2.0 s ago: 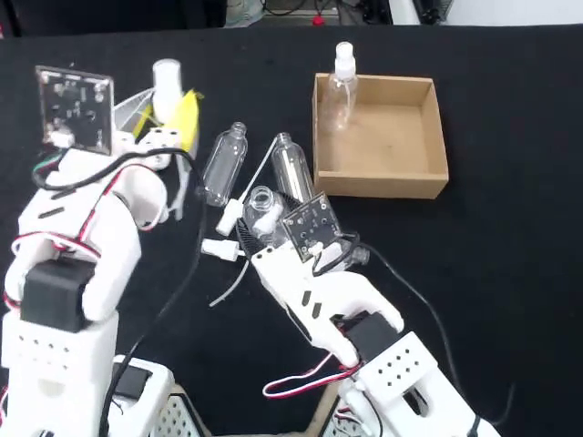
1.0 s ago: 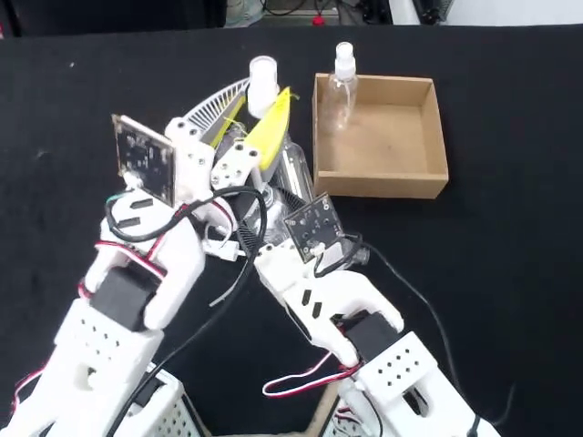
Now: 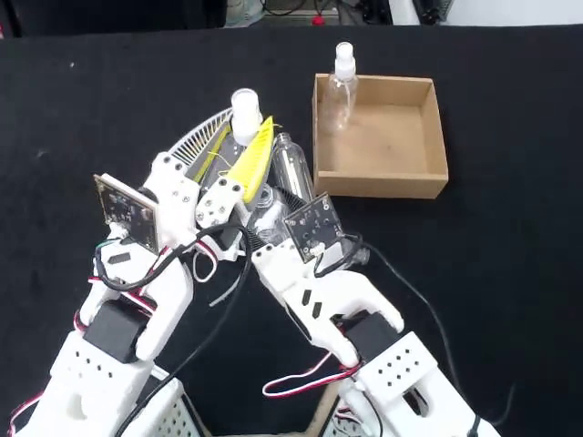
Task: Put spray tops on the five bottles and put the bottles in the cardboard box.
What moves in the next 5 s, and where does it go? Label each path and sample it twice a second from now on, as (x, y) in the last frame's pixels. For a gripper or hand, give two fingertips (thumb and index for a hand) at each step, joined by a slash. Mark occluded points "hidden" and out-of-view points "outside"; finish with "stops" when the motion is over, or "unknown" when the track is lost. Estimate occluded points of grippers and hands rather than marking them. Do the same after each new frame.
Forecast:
white spray top with tube: (248, 126) (249, 141) (247, 159) (251, 171) (263, 185) (276, 189) (293, 177) (288, 165) (343, 131) (416, 92) (452, 63)
clear plastic bottle: (268, 213) (268, 213) (268, 213) (268, 213) (270, 218) (281, 216) (297, 208) (294, 195) (341, 162) (402, 125) (432, 96)
left gripper: (233, 108)/(271, 117) (235, 126)/(271, 132) (232, 145)/(268, 149) (239, 157)/(272, 163) (240, 152)/(301, 176) (218, 167)/(275, 191) (188, 196)/(208, 201) (179, 207)/(186, 206) (182, 208)/(188, 207) stops
right gripper: (236, 218)/(276, 188) (236, 218)/(276, 188) (236, 218)/(276, 188) (236, 218)/(276, 188) (240, 221)/(280, 191) (252, 217)/(293, 189) (269, 206)/(312, 183) (262, 189)/(308, 166) (311, 152)/(357, 139) (377, 110)/(422, 111) (412, 80)/(454, 88)

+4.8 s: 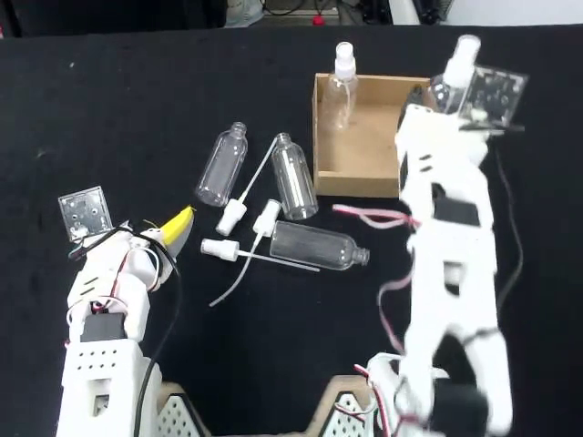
white spray top with tube: (459, 69) (441, 55) (433, 56) (433, 56) (436, 56) (436, 59) (440, 65) (445, 71) (446, 79) (445, 86) (446, 89)
clear plastic bottle: (439, 103) (422, 86) (414, 88) (414, 87) (416, 87) (416, 89) (416, 93) (416, 98) (406, 103) (392, 108) (393, 107)
right gripper: (417, 86)/(461, 95) (404, 71)/(443, 79) (398, 74)/(436, 82) (398, 72)/(436, 80) (401, 71)/(439, 80) (402, 73)/(439, 82) (404, 74)/(442, 85) (406, 76)/(445, 88) (408, 75)/(449, 92) (418, 78)/(455, 99) (420, 86)/(447, 112)
hand on the right: outside (489, 433)/(483, 401) (458, 407)/(469, 371) (459, 395)/(473, 359) (454, 390)/(468, 357) (459, 392)/(467, 368) (464, 401)/(471, 377) (469, 410)/(475, 385) (473, 414)/(477, 390) (474, 413)/(475, 391) outside

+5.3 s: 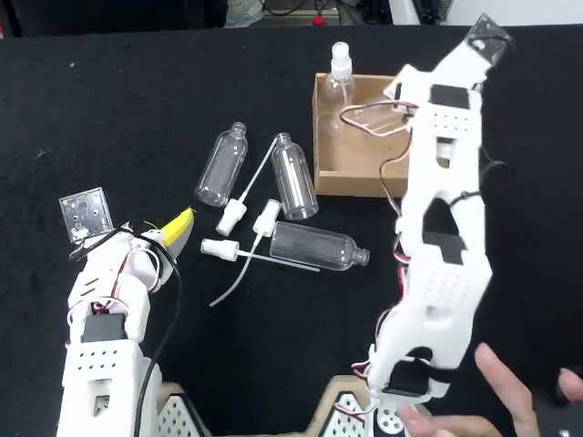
white spray top with tube: (446, 89) (453, 91) (457, 92) (459, 93) (461, 94) (462, 93) (465, 92) (474, 86) (483, 66) hidden hidden
clear plastic bottle: (393, 107) (395, 110) (393, 110) (390, 109) (387, 107) (387, 109) (390, 112) (406, 111) (427, 98) (467, 94) (508, 91)
right gripper: (402, 86)/(426, 119) (393, 89)/(412, 126) (386, 91)/(404, 128) (381, 91)/(399, 128) (377, 91)/(395, 128) (376, 94)/(392, 128) (380, 96)/(394, 129) (397, 94)/(411, 129) (418, 82)/(435, 115) (457, 75)/(482, 110) (497, 69)/(529, 104)
hand on the right: (437, 433)/(402, 411) (416, 408)/(385, 392) (407, 400)/(377, 387) (406, 404)/(374, 390) (404, 403)/(372, 389) (414, 390)/(383, 375) (435, 386)/(403, 366) (468, 402)/(430, 382) (501, 434)/(457, 423) outside outside

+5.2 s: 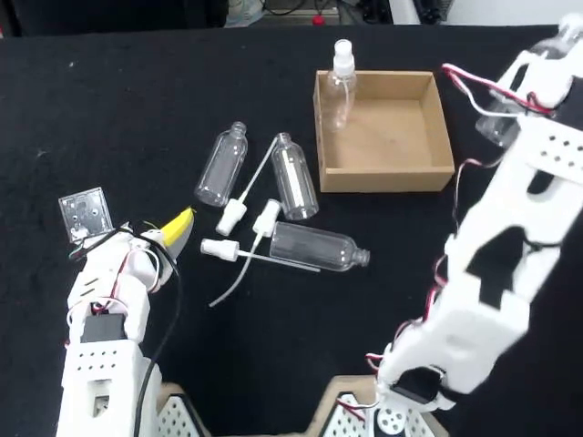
white spray top with tube: hidden hidden (454, 96) (386, 90) (275, 123) (201, 159) (170, 184) stops
clear plastic bottle: (524, 89) (477, 135) (430, 181) (380, 195) (303, 216) (259, 239) (246, 255) stops
left gripper: (186, 208)/(192, 208) (186, 208)/(192, 208) (186, 208)/(192, 208) (186, 208)/(192, 208) (167, 207)/(173, 207) (149, 191)/(155, 190) (131, 175)/(137, 172) (96, 168)/(106, 158) (71, 164)/(94, 141) (97, 182)/(144, 140) (121, 192)/(174, 142)
right gripper: (513, 66)/(548, 102) (460, 119)/(505, 145) (407, 171)/(461, 188) (352, 188)/(407, 196) (278, 223)/(328, 214) (234, 253)/(278, 230) (219, 269)/(261, 239) stops

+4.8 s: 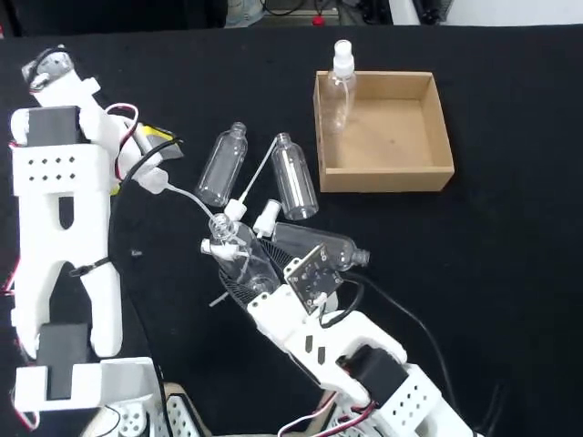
white spray top with tube: (167, 188) (169, 187) (170, 184) (169, 185) (170, 190) (168, 189) (167, 190) (167, 190) (169, 187) (164, 196) (210, 181)
clear plastic bottle: (246, 255) (246, 255) (246, 255) (246, 255) (246, 255) (246, 255) (246, 255) (246, 255) (246, 255) (243, 257) (258, 245)
left gripper: (113, 193)/(173, 139) (133, 191)/(175, 146) (138, 176)/(182, 130) (118, 166)/(166, 119) (111, 185)/(153, 138) (114, 187)/(154, 139) (118, 192)/(157, 141) (132, 194)/(166, 144) (133, 188)/(166, 147) (138, 180)/(162, 158) (189, 169)/(216, 150)
right gripper: (219, 269)/(261, 239) (219, 269)/(261, 239) (219, 269)/(261, 239) (219, 269)/(261, 239) (219, 269)/(261, 239) (219, 269)/(261, 239) (219, 269)/(261, 239) (219, 269)/(261, 239) (219, 269)/(261, 239) (217, 270)/(258, 239) (231, 257)/(274, 230)

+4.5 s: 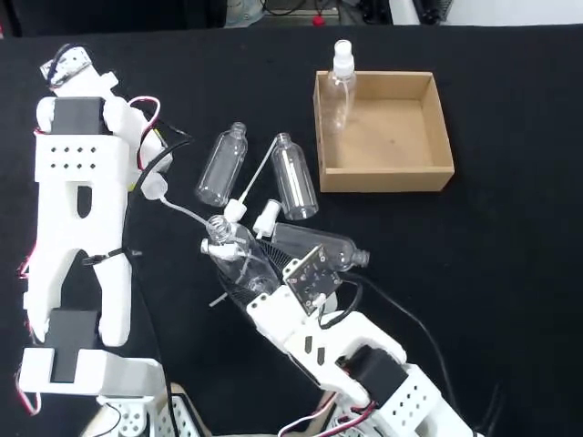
white spray top with tube: (164, 196) (210, 181) (248, 169) (252, 171) (253, 183) (254, 194) (253, 195) (253, 196) (253, 196) (252, 195) (366, 170)
clear plastic bottle: (243, 257) (258, 245) (270, 236) (271, 235) (271, 236) (271, 237) (271, 237) (271, 237) (271, 237) (271, 237) (364, 218)
left gripper: (138, 180)/(162, 158) (189, 169)/(216, 150) (232, 159)/(264, 141) (240, 155)/(281, 133) (235, 158)/(294, 149) (227, 155)/(305, 152) (212, 144)/(280, 137) (219, 157)/(271, 152) (187, 159)/(235, 154) (121, 149)/(171, 142) (142, 181)/(172, 176)
right gripper: (217, 270)/(258, 239) (231, 257)/(274, 230) (243, 247)/(287, 223) (244, 246)/(289, 222) (244, 246)/(289, 222) (244, 246)/(289, 222) (244, 246)/(289, 222) (244, 246)/(288, 222) (243, 246)/(288, 222) (243, 246)/(288, 222) (336, 215)/(388, 213)

